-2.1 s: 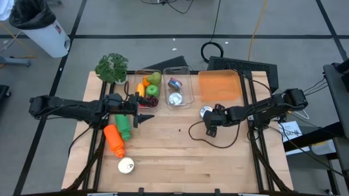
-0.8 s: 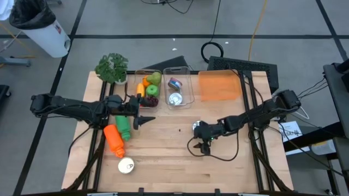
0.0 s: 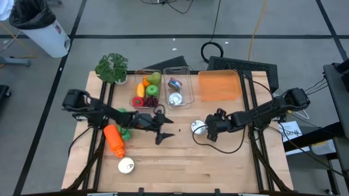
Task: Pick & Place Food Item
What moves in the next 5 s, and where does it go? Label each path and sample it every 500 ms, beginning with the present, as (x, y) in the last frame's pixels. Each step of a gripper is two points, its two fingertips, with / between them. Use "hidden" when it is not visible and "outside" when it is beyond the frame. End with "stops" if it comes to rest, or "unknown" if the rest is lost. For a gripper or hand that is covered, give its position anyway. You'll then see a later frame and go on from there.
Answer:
silver can: (198, 127) (193, 128) (186, 129) (182, 130) (180, 130) stops
robot's left gripper: (172, 122)/(172, 134) (180, 124)/(181, 136) (181, 123)/(184, 134) (177, 126)/(181, 134) (168, 123)/(175, 131) (163, 122)/(172, 128) (160, 123)/(168, 129) (166, 124)/(174, 131) (167, 122)/(175, 128) (170, 123)/(178, 131) (165, 123)/(174, 130)
robot's right gripper: (205, 128)/(208, 120) (197, 131)/(199, 123) (190, 139)/(190, 131) (189, 146)/(187, 137) (191, 142)/(190, 134) stops

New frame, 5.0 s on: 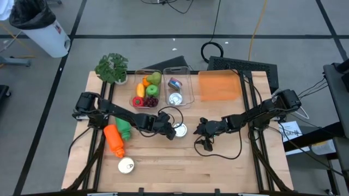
silver can: (179, 130) (177, 131) (173, 133) (168, 133) (164, 133) (164, 130) (169, 133) (172, 135) stops
robot's left gripper: (165, 123)/(173, 130) (159, 126)/(168, 131) (156, 128)/(165, 134) (150, 127)/(160, 133) (147, 127)/(157, 133) (144, 126)/(154, 132) (145, 125)/(155, 131) (158, 128)/(166, 136) (160, 128)/(168, 136) (159, 128)/(166, 137) (160, 123)/(167, 133)
robot's right gripper: (192, 143)/(191, 134) (192, 143)/(191, 134) (192, 143)/(191, 134) (192, 143)/(191, 134) (192, 143)/(191, 134) (190, 142)/(189, 133) (179, 133)/(179, 125) (177, 139)/(177, 130) (174, 143)/(173, 130) (170, 145)/(169, 132) (170, 144)/(168, 132)

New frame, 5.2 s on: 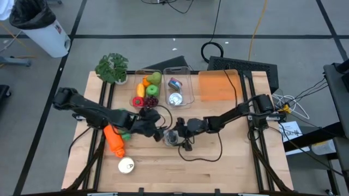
silver can: (171, 137) (174, 116) (177, 93) (175, 96) stops
blue-labelled can with pull tab: (126, 165) (126, 165) (126, 165) (126, 165) (126, 165) (126, 165) (126, 165) (126, 165) (133, 159) (148, 145) (162, 136)
robot's left gripper: (161, 116)/(168, 127) (156, 108)/(163, 120) (150, 99)/(158, 110) (148, 96)/(156, 107) (148, 97)/(156, 107) (147, 96)/(156, 107) (142, 134)/(145, 145) (117, 171)/(125, 179) (122, 170)/(131, 178) (145, 145)/(152, 154) (148, 130)/(155, 138)
robot's right gripper: (171, 145)/(168, 132) (172, 126)/(171, 113) (176, 94)/(177, 82) (176, 99)/(176, 89) (177, 102)/(176, 90) (181, 95)/(182, 82) (197, 113)/(197, 98) (200, 128)/(197, 113) stops

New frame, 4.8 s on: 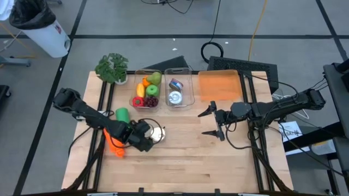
blue-labelled can with pull tab: (157, 134) (170, 138) (173, 140) (173, 140) (175, 139) (184, 137) (190, 135) (193, 135) (196, 135) (195, 132) (194, 128)
robot's left gripper: (148, 133)/(155, 142) (159, 134)/(166, 143) (179, 128)/(182, 137) (172, 122)/(176, 133) (156, 126)/(162, 136) (166, 131)/(171, 141) (170, 126)/(174, 137) (172, 125)/(176, 136) stops
robot's right gripper: (201, 131)/(198, 115) (201, 130)/(198, 114) (196, 134)/(194, 119) (188, 132)/(189, 118) (176, 137)/(180, 124) (187, 130)/(194, 119) (196, 132)/(203, 121) (193, 132)/(201, 122) (201, 127)/(210, 118) (203, 125)/(212, 116) (206, 123)/(215, 114)

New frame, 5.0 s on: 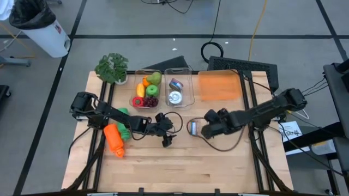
blue-labelled can with pull tab: (194, 128) (194, 129) (193, 126) (191, 122) (191, 122) (190, 118) (188, 112) (183, 106) (178, 99) (175, 96) (174, 95)
robot's left gripper: (173, 124)/(177, 136) (174, 123)/(177, 134) (174, 122)/(177, 134) (174, 120)/(177, 132) (174, 118)/(177, 130) (173, 114)/(176, 125) (181, 107)/(181, 121) (181, 106)/(182, 119) (174, 96)/(176, 103) (174, 92)/(176, 98) (173, 89)/(176, 98)
robot's right gripper: (206, 123)/(215, 114) (190, 134)/(199, 125) (189, 132)/(199, 123) (191, 128)/(200, 119) (188, 125)/(195, 118) (190, 120)/(194, 115) (187, 117)/(189, 110) (182, 117)/(183, 110) (186, 117)/(189, 107) (193, 112)/(196, 100) (194, 111)/(197, 100)

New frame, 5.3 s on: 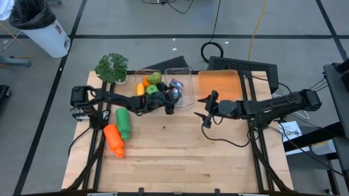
robot's left gripper: (173, 89)/(177, 100) (176, 96)/(178, 106) (177, 98)/(178, 107) (169, 89)/(172, 97) (166, 83)/(170, 89) (164, 82)/(169, 90) (162, 82)/(167, 90) (161, 84)/(165, 92) (161, 84)/(165, 92) (160, 88)/(164, 96) (148, 101)/(150, 108)
robot's right gripper: (194, 110)/(197, 100) (194, 110)/(197, 100) (194, 110)/(197, 100) (194, 111)/(197, 100) (188, 107)/(192, 98) (177, 99)/(182, 91) (169, 96)/(178, 87) (171, 96)/(179, 88) (175, 95)/(177, 91) (177, 95)/(177, 95) (190, 95)/(190, 95)

